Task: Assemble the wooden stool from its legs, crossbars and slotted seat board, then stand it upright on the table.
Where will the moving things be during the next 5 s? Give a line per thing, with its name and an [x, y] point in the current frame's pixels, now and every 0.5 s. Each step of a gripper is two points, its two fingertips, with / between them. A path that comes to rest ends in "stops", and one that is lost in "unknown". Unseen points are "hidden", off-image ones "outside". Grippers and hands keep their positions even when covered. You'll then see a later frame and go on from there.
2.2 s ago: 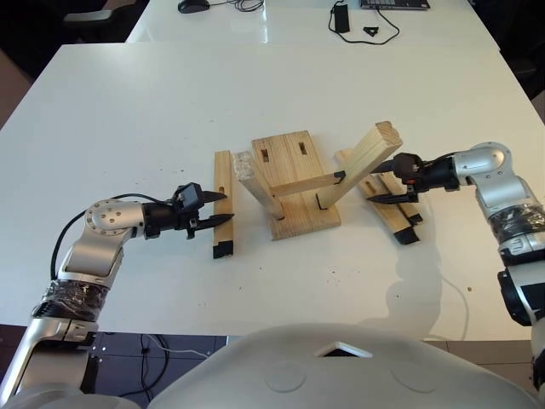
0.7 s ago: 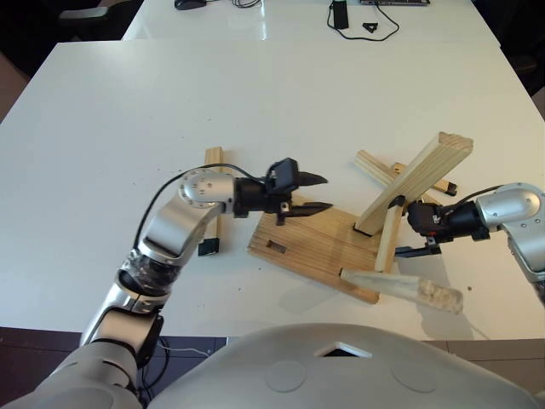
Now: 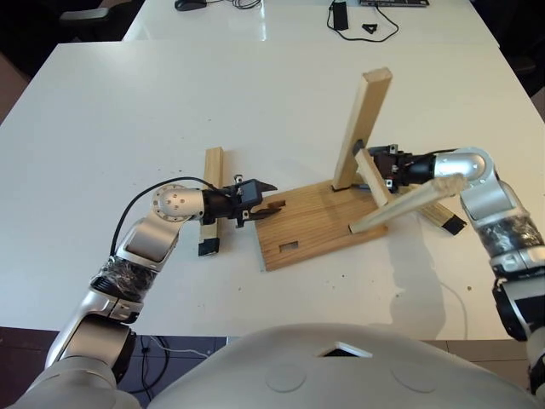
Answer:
wooden stool seat with two attached legs: [346, 200] [344, 197] [343, 197] [338, 195] [331, 190] [323, 184] stops
short wooden crossbar: [424, 179] [424, 179] [424, 179] [424, 179] [424, 179] [424, 179] [425, 178] [427, 176] [458, 105] [422, 36] [338, 103]
left gripper: [278, 188]/[282, 210] [273, 189]/[279, 209] [273, 181]/[281, 199] [266, 176]/[274, 193] [261, 184]/[269, 201] [256, 193]/[265, 210] [255, 194]/[264, 211] [255, 193]/[265, 210] [236, 135]/[251, 152] [272, 76]/[290, 101] [327, 78]/[334, 121]
right gripper: [353, 155]/[352, 185] [393, 127]/[389, 160] [416, 177]/[410, 203] [379, 234]/[380, 247] [404, 200]/[403, 213] [430, 166]/[425, 179] [441, 167]/[435, 180] [448, 176]/[442, 189] [479, 116]/[470, 127] [443, 53]/[438, 82] [378, 124]/[382, 158]

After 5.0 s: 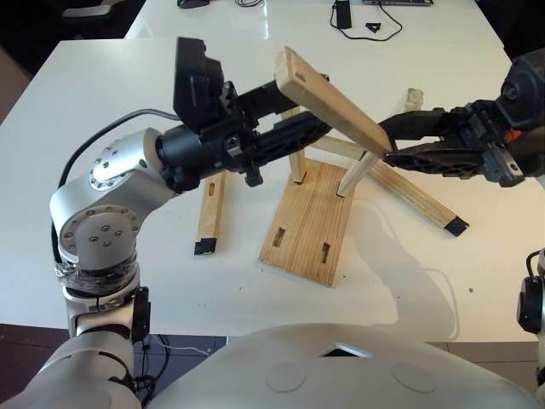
short wooden crossbar: [338, 103] [323, 135] [303, 140] [280, 139] [255, 146] [228, 159] [200, 172] [196, 184] [204, 193] [215, 190] [222, 194]
wooden leg with black tip: [212, 200] [212, 200] [212, 200] [212, 200] [212, 200] [212, 200] [212, 200] [211, 205] [216, 216] [229, 216] [235, 221]
left gripper: [327, 78]/[334, 121] [335, 104]/[347, 139] [317, 108]/[328, 138] [293, 106]/[301, 131] [268, 118]/[274, 139] [241, 138]/[246, 157] [215, 159]/[218, 175] [211, 174]/[213, 189] [222, 183]/[222, 199] [232, 178]/[234, 193] [240, 181]/[243, 195]
right gripper: [378, 124]/[382, 158] [358, 142]/[360, 170] [351, 150]/[353, 174] [347, 155]/[348, 176] [346, 162]/[346, 182] [345, 170]/[346, 191] [345, 177]/[345, 199] [346, 178]/[345, 200] [342, 183]/[342, 204] stops

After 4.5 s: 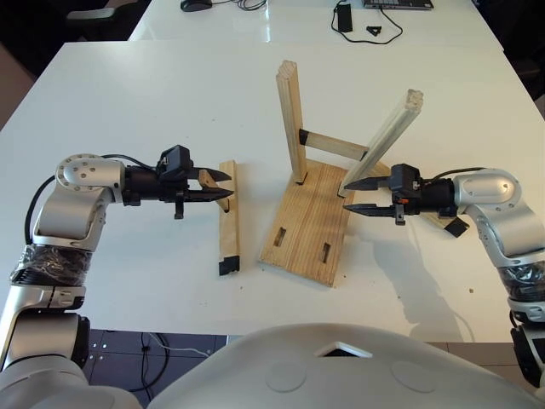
short wooden crossbar: [215, 190] [222, 194] [226, 196] [229, 197] [229, 197] [228, 198] [228, 198] [228, 198] [228, 198] [226, 198] [223, 196]
wooden leg with black tip: [229, 216] [235, 221] [239, 223] [242, 223] [243, 223] [243, 223] [243, 223] [243, 223] [243, 223] [242, 223] [238, 221]
left gripper: [232, 178]/[234, 193] [240, 181]/[243, 195] [241, 180]/[246, 197] [240, 178]/[249, 198] [241, 139]/[255, 162] [246, 96]/[264, 119] [257, 135]/[273, 155] [258, 187]/[273, 209] [256, 219]/[270, 245] [253, 224]/[262, 252] [244, 224]/[252, 252]
right gripper: [344, 187]/[343, 207] [344, 186]/[343, 205] [345, 184]/[344, 203] [345, 182]/[345, 201] [346, 181]/[345, 200] [346, 181]/[345, 200] [344, 181]/[343, 200] [342, 177]/[341, 195] [342, 175]/[340, 193] [344, 176]/[342, 195] [346, 178]/[344, 196]

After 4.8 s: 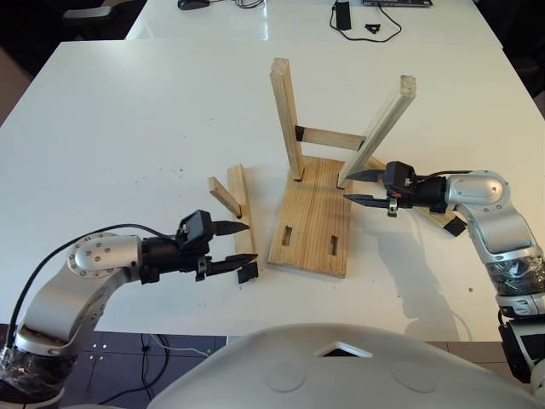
short wooden crossbar: [226, 198] [219, 193] [213, 189] [208, 185] [206, 184] [205, 182] [138, 56] [192, 11] [229, 56] [228, 95] [257, 113]
wooden leg with black tip: [242, 223] [232, 218] [223, 214] [215, 209] [215, 205] [214, 202] [182, 85] [255, 51] [332, 67] [355, 72] [378, 87]
left gripper: [250, 227]/[258, 256] [233, 221]/[244, 246] [216, 216]/[229, 237] [202, 211]/[218, 228] [199, 209]/[215, 224] [197, 207]/[213, 219] [161, 102]/[186, 119] [217, 74]/[245, 102] [284, 107]/[307, 142] [300, 130]/[318, 164] [290, 153]/[305, 185]
right gripper: [346, 177]/[343, 196] [347, 178]/[344, 197] [348, 180]/[345, 198] [349, 181]/[346, 199] [350, 183]/[346, 201] [350, 186]/[347, 203] [363, 113]/[360, 141] [354, 75]/[357, 117] [335, 75]/[337, 121] [319, 91]/[322, 137] [329, 111]/[332, 154]

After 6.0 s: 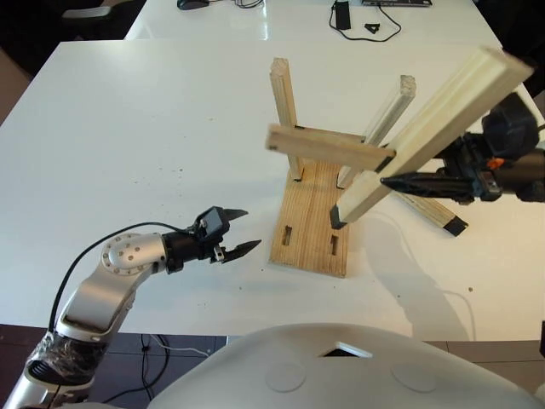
wooden stool seat with two attached legs: [322, 176] [322, 176] [322, 176] [311, 159] [302, 153] [290, 149] [293, 146] stops
short wooden crossbar: [330, 148] [324, 175] [318, 202] [314, 203] [308, 193] [295, 182] stops
wooden leg with black tip: [430, 136] [405, 166] [380, 196] [373, 201] [364, 187] [347, 173] [348, 173] [353, 170] stops
left gripper: [249, 212]/[261, 240] [249, 211]/[262, 239] [249, 210]/[263, 239] [246, 210]/[260, 238] [251, 210]/[264, 239] [256, 210]/[269, 238] [255, 209]/[267, 235] [251, 210]/[265, 235] [249, 209]/[263, 233] [247, 209]/[262, 233] [238, 199]/[256, 223]
right gripper: [383, 150]/[380, 181] [370, 173]/[368, 202] [358, 196]/[356, 222] [349, 197]/[349, 222] [340, 185]/[341, 209] [327, 173]/[330, 195] [334, 172]/[333, 201] [393, 168]/[389, 196] [444, 174]/[433, 196] [443, 195]/[431, 215] [441, 203]/[428, 219]

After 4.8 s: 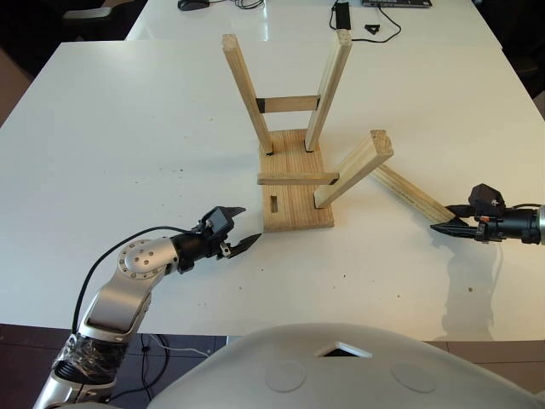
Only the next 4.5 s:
wooden leg with black tip: [410, 192] [404, 177] hidden hidden [407, 3] [400, 5] [393, 7] [379, 9] [330, 9] [165, 152]
left gripper: [246, 209]/[261, 233] [227, 185]/[247, 206] outside outside outside outside outside outside outside [193, 139]/[206, 167]
right gripper: [443, 208]/[430, 226] [439, 197]/[425, 209] outside outside [412, 0]/[374, 0] [408, 0]/[369, 0] [405, 0]/[368, 6] [408, 0]/[375, 14] [433, 0]/[409, 28] [484, 8]/[455, 35]

